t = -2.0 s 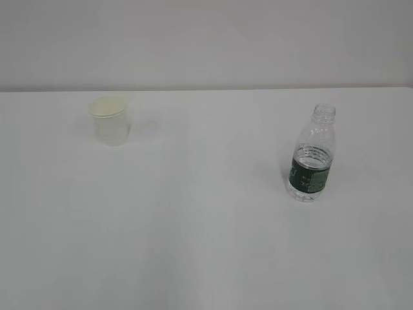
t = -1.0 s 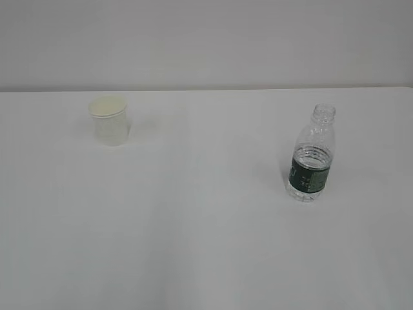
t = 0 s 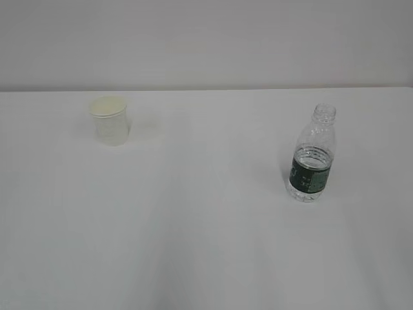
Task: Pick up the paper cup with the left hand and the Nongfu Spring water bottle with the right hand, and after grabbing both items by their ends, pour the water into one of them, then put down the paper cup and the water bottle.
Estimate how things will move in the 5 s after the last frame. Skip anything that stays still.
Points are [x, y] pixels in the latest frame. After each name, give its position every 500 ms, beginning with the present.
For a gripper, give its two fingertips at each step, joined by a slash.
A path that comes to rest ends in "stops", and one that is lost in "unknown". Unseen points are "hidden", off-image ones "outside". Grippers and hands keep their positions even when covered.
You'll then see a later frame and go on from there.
robot's left gripper: outside outside outside outside outside [8, 100]/[40, 98] [30, 112]/[59, 110] [52, 98]/[80, 100] [73, 162]/[98, 166] [78, 162]/[101, 168] [79, 163]/[103, 168]
robot's right gripper: outside outside outside outside outside outside [370, 103]/[406, 98] [384, 100]/outside [374, 127]/[410, 122] [332, 178]/[362, 174] [324, 191]/[361, 184]

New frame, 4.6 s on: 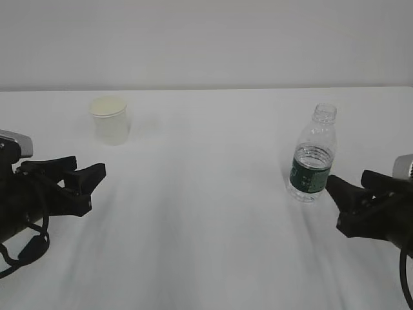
clear water bottle with green label: [313, 154] [313, 154] [313, 154] [313, 154] [313, 154] [313, 154] [312, 154] [313, 152] [313, 149] [313, 149] [322, 151]
robot's right gripper: [329, 185]/[359, 180] [319, 190]/[359, 183] [302, 185]/[341, 179] [290, 182]/[326, 176] [284, 169]/[319, 165] [285, 162]/[318, 159] [283, 172]/[315, 168] [283, 168]/[315, 164] [287, 164]/[311, 161] [288, 164]/[308, 160] [297, 167]/[319, 162]

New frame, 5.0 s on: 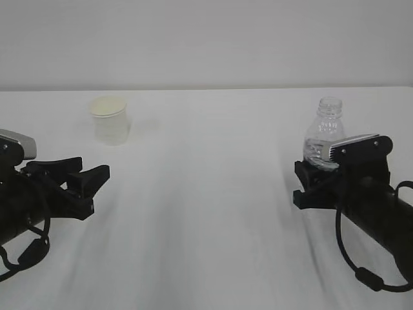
white paper cup: [110, 121] [110, 121] [110, 121] [110, 121] [110, 121] [110, 121] [111, 120] [113, 119] [116, 118] [121, 118] [121, 115]
clear water bottle with green label: [323, 151] [332, 149] [342, 148] stops
robot's left gripper: [84, 164]/[106, 170] [81, 163]/[103, 168] [65, 152]/[94, 155] [81, 143]/[114, 146] [94, 147]/[127, 150] [92, 141]/[123, 143] [97, 130]/[127, 133] [101, 124]/[130, 127] [105, 121]/[132, 124] [110, 121]/[136, 125] [111, 111]/[138, 115]
robot's right gripper: [298, 168]/[319, 163] [317, 162]/[340, 155] [316, 165]/[340, 158] [315, 165]/[338, 158] stops

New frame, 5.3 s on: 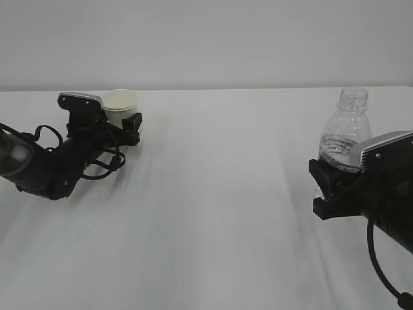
white paper cup: [122, 114] [122, 114] [120, 107] [116, 116] [112, 122] [134, 136] [174, 163] [218, 182] [231, 193] [236, 198] [243, 200]
clear water bottle with green label: [342, 148] [342, 148] [342, 148] [343, 148] [344, 147] [344, 148] [343, 148] [343, 149] [341, 153] [340, 157] [342, 159]
robot's left gripper: [112, 113]/[139, 117] [115, 119]/[139, 122] [114, 110]/[137, 113] [116, 112]/[136, 115] [104, 127]/[125, 130] [120, 131]/[139, 141] [155, 165]/[168, 179] [223, 177]/[234, 198] [226, 191]/[238, 212] [234, 195]/[246, 218] [237, 192]/[249, 213]
robot's right gripper: [313, 166]/[336, 158] [313, 166]/[336, 158] [313, 166]/[336, 159] [313, 166]/[336, 159] [315, 165]/[338, 158] [315, 165]/[338, 158] [315, 166]/[338, 157] [316, 167]/[338, 156] [316, 169]/[338, 155] [318, 170]/[338, 152] [328, 169]/[347, 150]

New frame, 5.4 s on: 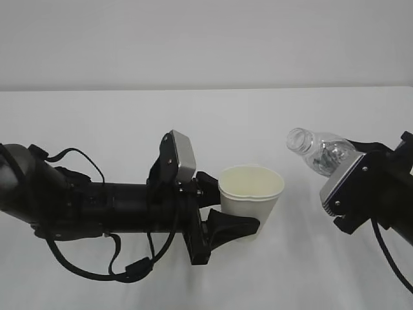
white paper cup: [249, 202] [251, 203] [252, 203] [253, 204] [254, 204] [254, 204] [257, 198] [258, 200] [259, 201] [258, 204] [258, 205]
clear water bottle with green label: [344, 160] [347, 156] [349, 153] [349, 152] [345, 156] [340, 159] [338, 160] [336, 161] [334, 163] [335, 158] [335, 157]
robot's left gripper: [246, 200]/[257, 224] [247, 198]/[259, 221] [247, 199]/[259, 221] [247, 200]/[259, 222] [247, 200]/[258, 223] [249, 199]/[260, 221] [253, 194]/[265, 217] [255, 197]/[265, 219] [255, 198]/[265, 220] [254, 201]/[264, 223] [254, 203]/[264, 225]
robot's right gripper: [330, 166]/[347, 145] [331, 155]/[348, 134] [329, 164]/[346, 143] [347, 158]/[367, 139] [346, 155]/[366, 135] [336, 167]/[351, 145] [336, 165]/[349, 142] [336, 165]/[347, 142] [335, 165]/[344, 142] [336, 159]/[346, 135] [337, 157]/[346, 134]

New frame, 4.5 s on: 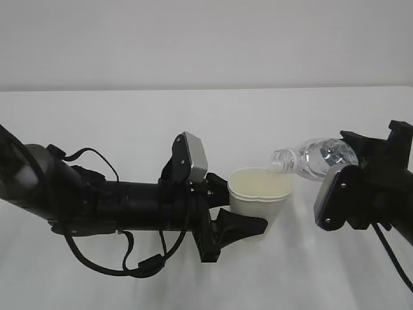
robot's right gripper: [336, 159]/[346, 136] [337, 157]/[346, 134] [339, 152]/[348, 128] [339, 152]/[347, 128] [340, 150]/[347, 126] [340, 150]/[346, 126] stops

